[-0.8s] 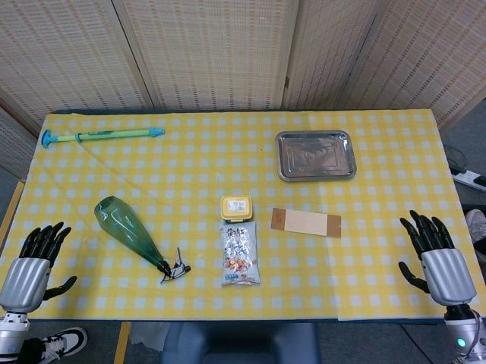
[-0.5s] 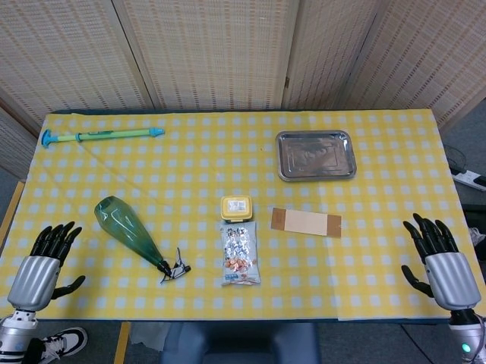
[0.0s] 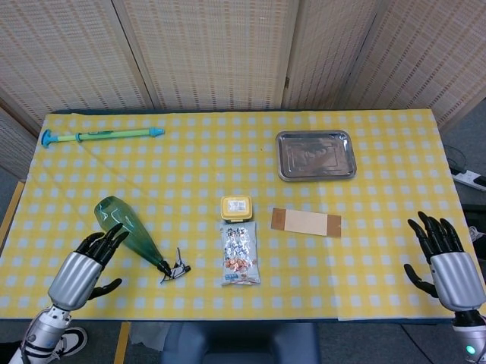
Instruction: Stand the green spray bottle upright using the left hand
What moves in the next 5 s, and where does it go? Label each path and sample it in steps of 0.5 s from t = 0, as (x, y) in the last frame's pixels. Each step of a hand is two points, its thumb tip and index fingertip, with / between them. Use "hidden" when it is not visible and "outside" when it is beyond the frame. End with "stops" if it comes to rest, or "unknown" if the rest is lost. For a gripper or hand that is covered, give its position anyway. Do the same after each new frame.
green spray bottle: (134, 236) (134, 236) (134, 236) (135, 234) (136, 221) (136, 214) (136, 215) (136, 215) (135, 215) (133, 218) (126, 204)
left robot hand: (121, 281)/(128, 233) (148, 282)/(166, 242) (151, 271)/(175, 237) (155, 264)/(177, 231) (160, 245)/(176, 211) (162, 235)/(172, 209) (162, 237)/(170, 215) (164, 237)/(172, 217) (168, 235)/(175, 218) (168, 232)/(172, 214) (157, 209)/(152, 193)
right robot hand: (406, 265)/(409, 220) (407, 265)/(410, 220) (410, 263)/(414, 218) (416, 262)/(422, 216) (423, 261)/(431, 215) (424, 263)/(434, 217) (424, 265)/(432, 219) (425, 266)/(433, 219) (426, 266)/(435, 220) (425, 268)/(434, 221) (421, 273)/(427, 226)

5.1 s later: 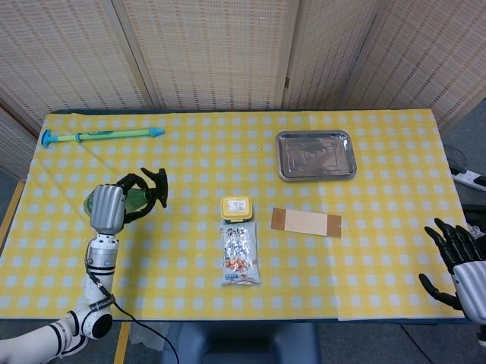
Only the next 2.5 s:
green spray bottle: (124, 199) (105, 195) (107, 203) stops
left robot hand: (153, 202)/(147, 187) (112, 183)/(96, 172) (108, 191)/(91, 182) (110, 192)/(89, 175) (108, 195)/(82, 170) (106, 197)/(77, 167)

